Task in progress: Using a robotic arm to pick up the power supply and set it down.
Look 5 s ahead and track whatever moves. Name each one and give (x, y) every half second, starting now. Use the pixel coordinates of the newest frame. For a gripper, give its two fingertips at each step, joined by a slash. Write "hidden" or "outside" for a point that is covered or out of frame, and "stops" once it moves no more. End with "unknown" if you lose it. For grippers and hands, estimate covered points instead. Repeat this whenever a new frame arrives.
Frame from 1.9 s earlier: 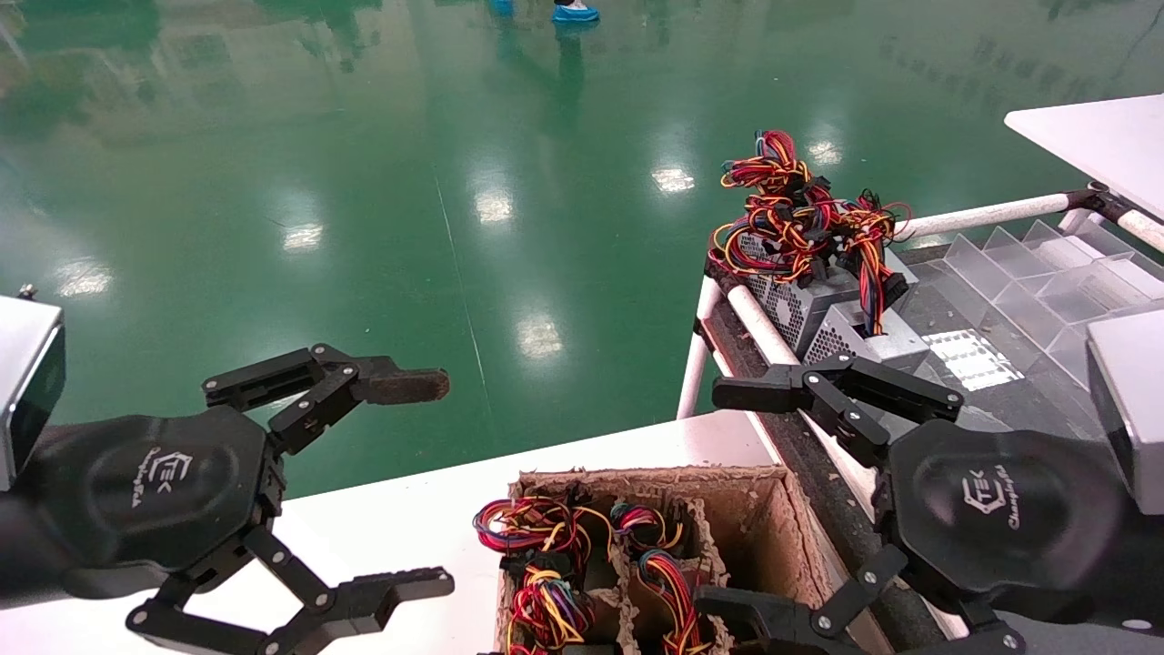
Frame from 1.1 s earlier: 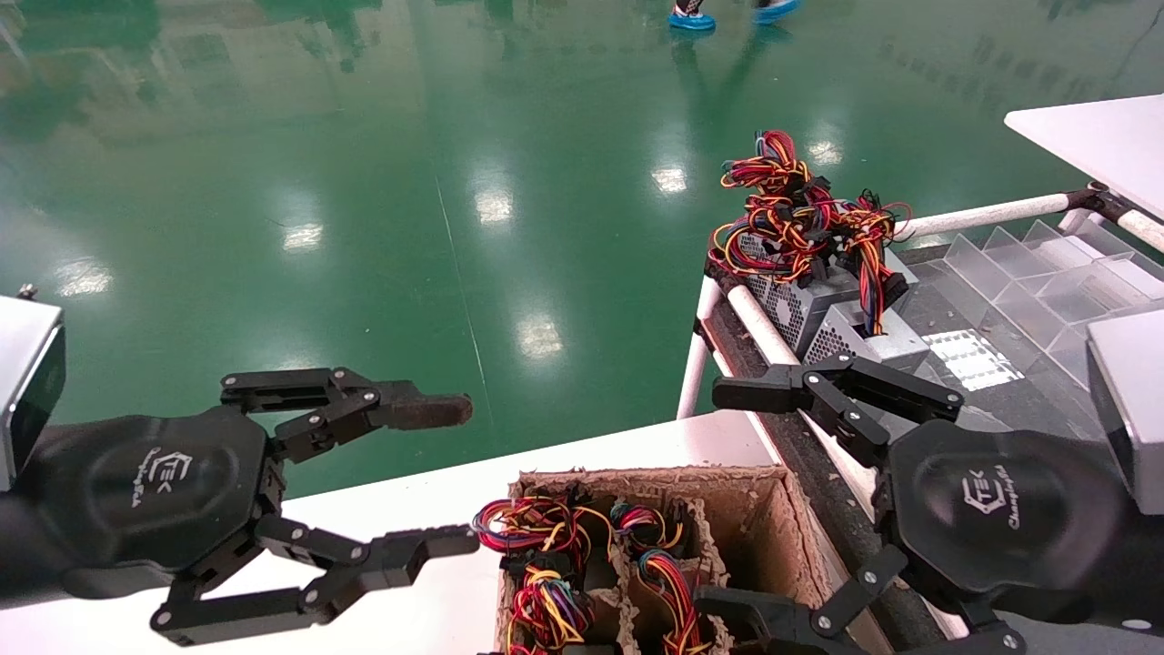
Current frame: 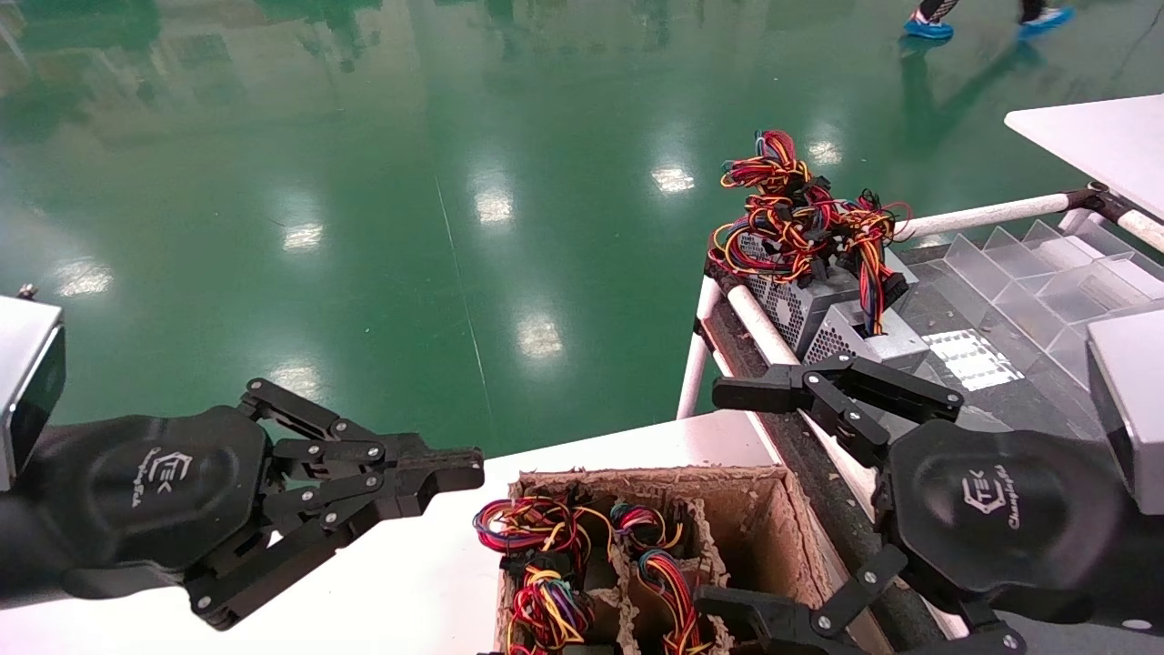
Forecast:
grey power supply with coloured cables: (673, 624) (673, 624) (673, 624) (673, 624) (673, 624) (673, 624) (679, 609) (686, 594) (711, 556) (808, 427) (925, 364)
robot's left gripper: (463, 412)/(463, 402) (462, 420)/(462, 394) (454, 456)/(454, 364) (433, 496)/(437, 336) (422, 512)/(427, 326) stops
robot's right gripper: (707, 603)/(712, 442) (709, 602)/(714, 446) (719, 624)/(726, 504) outside/(690, 558) outside/(675, 596) outside/(669, 607) (658, 633)/(661, 612) (656, 579)/(657, 572) (692, 466)/(694, 458) (821, 313)/(824, 305) (1002, 230)/(1006, 223)

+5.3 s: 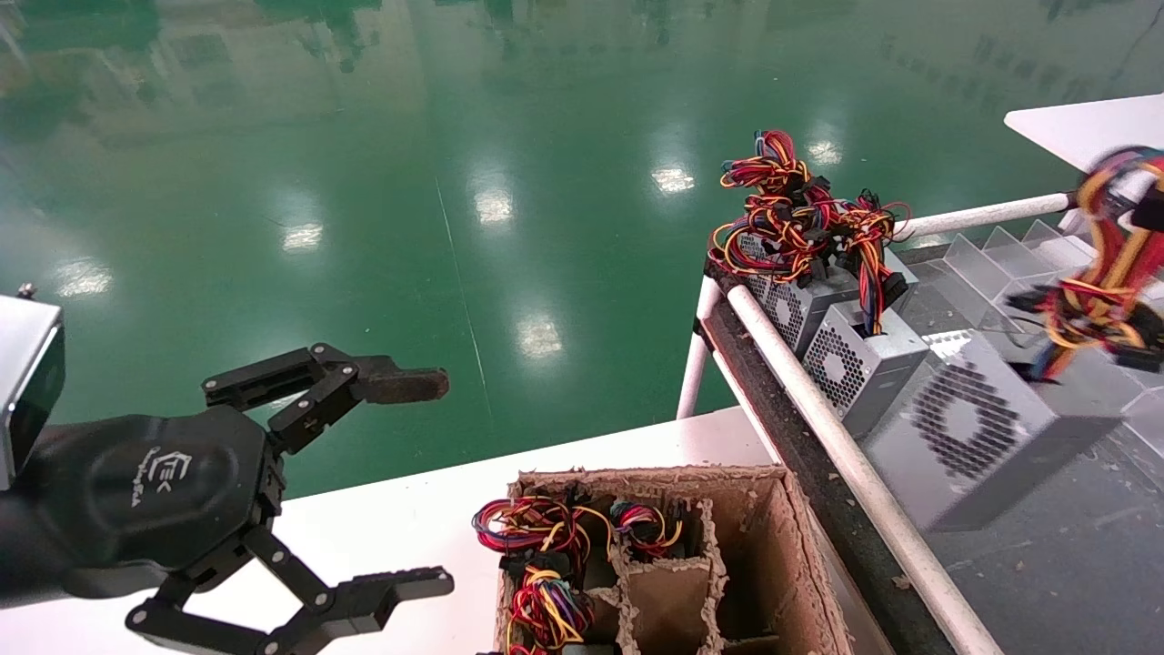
grey power supply with coloured cables: (1015, 386) (1009, 353) (1003, 320) (997, 287) (931, 256) (900, 243) stops
robot's right gripper: (1112, 240)/(1116, 233) (1155, 246)/(1161, 241) (1114, 196)/(1120, 191) (1045, 175)/(1050, 171) (954, 152)/(958, 148) (899, 161)/(903, 156) (892, 170)/(897, 165) (889, 153)/(906, 136) (893, 56)/(943, 14) (850, 88)/(916, 29) (798, 171)/(855, 101)

